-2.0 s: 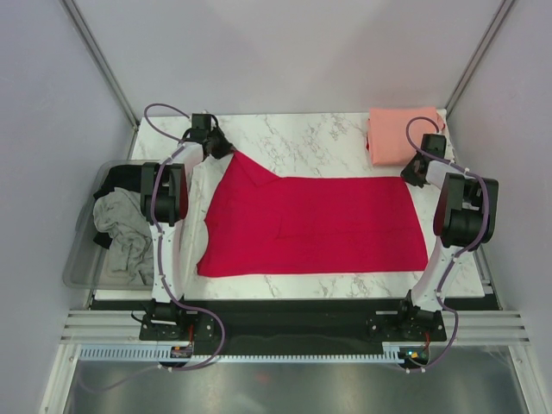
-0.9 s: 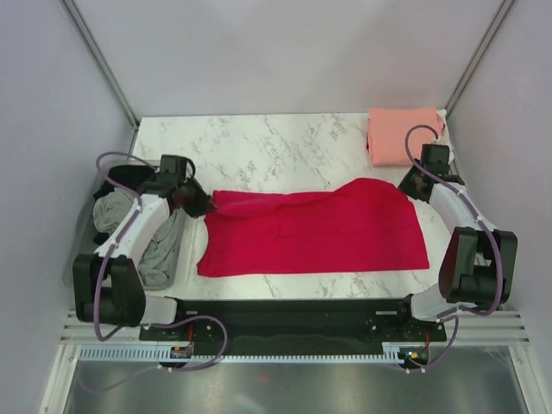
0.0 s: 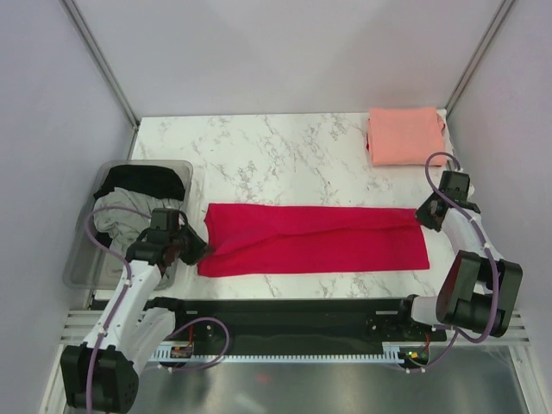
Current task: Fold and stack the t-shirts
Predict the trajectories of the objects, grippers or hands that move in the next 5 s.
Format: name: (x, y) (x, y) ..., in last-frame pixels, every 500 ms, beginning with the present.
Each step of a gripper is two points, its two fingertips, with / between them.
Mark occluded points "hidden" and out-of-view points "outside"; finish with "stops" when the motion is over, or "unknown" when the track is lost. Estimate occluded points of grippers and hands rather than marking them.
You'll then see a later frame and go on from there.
red t-shirt: (311, 240) (311, 240) (311, 240) (309, 230) (302, 230) (301, 230) (304, 223) (310, 201) stops
robot's left gripper: (214, 250)/(214, 250) (212, 257)/(222, 244) (232, 251)/(244, 243) (258, 203)/(268, 196) (283, 130)/(298, 125) (215, 190)/(231, 185) (190, 233)/(206, 230) (194, 237)/(209, 234) (206, 238)/(219, 234) (266, 264)/(278, 263) (292, 273)/(304, 272)
robot's right gripper: (419, 219)/(419, 220) (401, 205)/(422, 221) (365, 222)/(386, 232) (331, 239)/(352, 249) (288, 234)/(314, 240) (272, 198)/(298, 200) (270, 189)/(291, 193) (285, 152)/(303, 162) (286, 152)/(307, 162) (351, 223)/(374, 232) (358, 261)/(372, 267)

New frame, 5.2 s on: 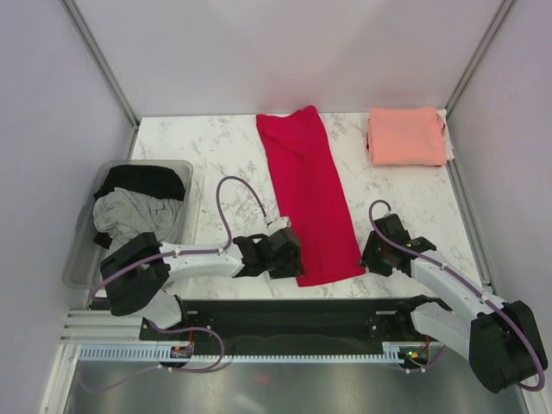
red t-shirt: (310, 198) (310, 198) (307, 203) (301, 206) (298, 194) (297, 184) stops
robot's left gripper: (291, 273)/(304, 272) (294, 276)/(303, 275) (295, 277)/(295, 277) (284, 291)/(284, 291) (266, 234)/(266, 234) (264, 195)/(264, 195) (265, 195)/(267, 194) (249, 180)/(258, 175) (249, 234)/(257, 231) (259, 236)/(267, 233) (261, 240)/(274, 235)
robot's right gripper: (358, 264)/(369, 269) (360, 266)/(362, 267) (358, 268)/(358, 268) (348, 276)/(348, 276) (335, 216)/(335, 216) (330, 181)/(330, 181) (327, 182)/(328, 182) (331, 164)/(352, 169) (330, 229)/(345, 234) (333, 232)/(333, 232) (328, 231)/(328, 231)

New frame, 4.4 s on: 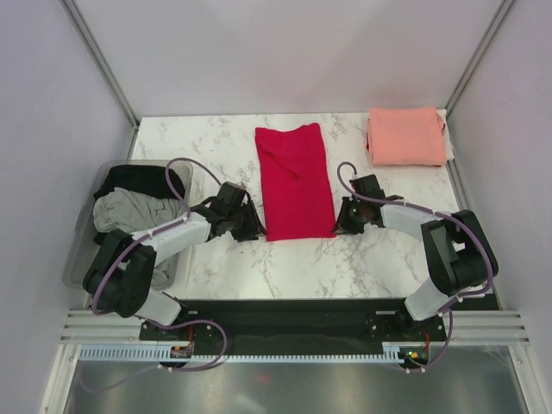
red t-shirt: (297, 184) (296, 184) (295, 184) (295, 190) (293, 201) (291, 212) (289, 208) (287, 203) (285, 200) (277, 204) (273, 206)
robot's left gripper: (258, 237)/(266, 234) (261, 240)/(273, 235) (265, 236)/(268, 235) (271, 242)/(271, 242) (276, 279)/(276, 279) (265, 244)/(265, 244) (252, 213)/(252, 213) (249, 186)/(249, 186) (238, 176)/(254, 169) (217, 206)/(233, 202) (206, 228)/(222, 225)
robot's right gripper: (333, 232)/(334, 232) (328, 231)/(328, 231) (326, 230)/(326, 230) (335, 242)/(335, 242) (338, 255)/(338, 255) (336, 217)/(336, 217) (324, 190)/(324, 190) (311, 169)/(312, 169) (310, 175)/(334, 181) (316, 206)/(318, 206) (302, 204)/(325, 209)

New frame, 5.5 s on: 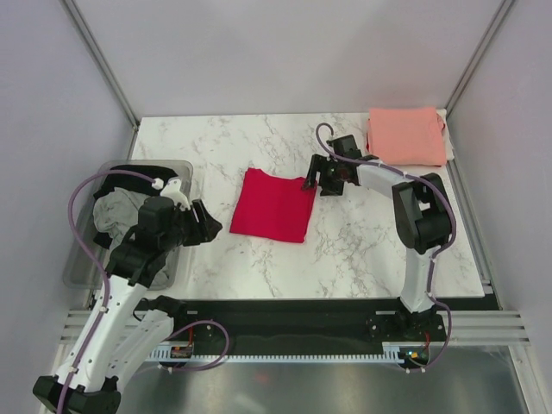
red t-shirt: (273, 206) (283, 201) (324, 181) (361, 152) (379, 130) (393, 124) (403, 128) (406, 127) stops
robot's left gripper: (205, 226)/(220, 224) (204, 227)/(219, 225) (175, 226)/(203, 220) stops
robot's right gripper: (304, 189)/(321, 194) (306, 192)/(306, 192) (342, 153)/(342, 153) (371, 122)/(371, 122) (392, 100)/(392, 100) (415, 90)/(415, 90) (421, 101)/(421, 101) (433, 94)/(433, 94) (427, 104)/(455, 110) (400, 91)/(430, 105) (290, 249)/(317, 242)

